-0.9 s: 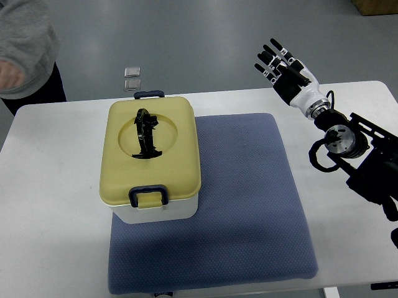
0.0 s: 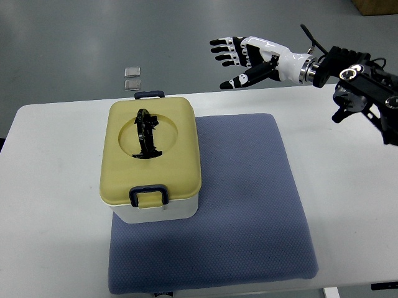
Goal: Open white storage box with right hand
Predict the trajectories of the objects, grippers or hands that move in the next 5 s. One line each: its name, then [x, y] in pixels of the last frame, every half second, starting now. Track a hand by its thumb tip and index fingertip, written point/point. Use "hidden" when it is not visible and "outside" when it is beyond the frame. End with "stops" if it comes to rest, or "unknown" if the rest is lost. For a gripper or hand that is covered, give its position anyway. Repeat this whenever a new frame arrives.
yellow box lid with black handle: [150, 150] [150, 150] [150, 150] [150, 150] [149, 149] [119, 133] [163, 131] [229, 133] [294, 136] [259, 159] [254, 166]
white and black robot hand: [221, 86]/[211, 43] [180, 106]/[132, 69] [155, 119]/[90, 94] [154, 129]/[93, 103] [148, 132]/[107, 122] [136, 106]/[113, 102] [184, 105]/[164, 101] [247, 111]/[227, 107] [310, 118]/[290, 113] [274, 143]/[259, 139] [261, 150]/[230, 131]

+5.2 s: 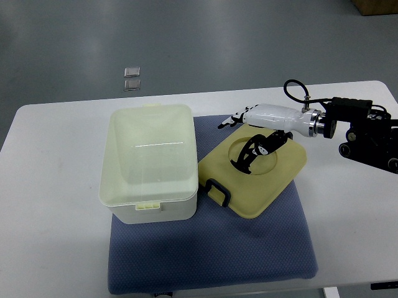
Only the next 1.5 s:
white and black robot hand: [256, 152]/[219, 127] [281, 82]/[256, 42] [325, 48]/[292, 19] [314, 76]/[277, 45]

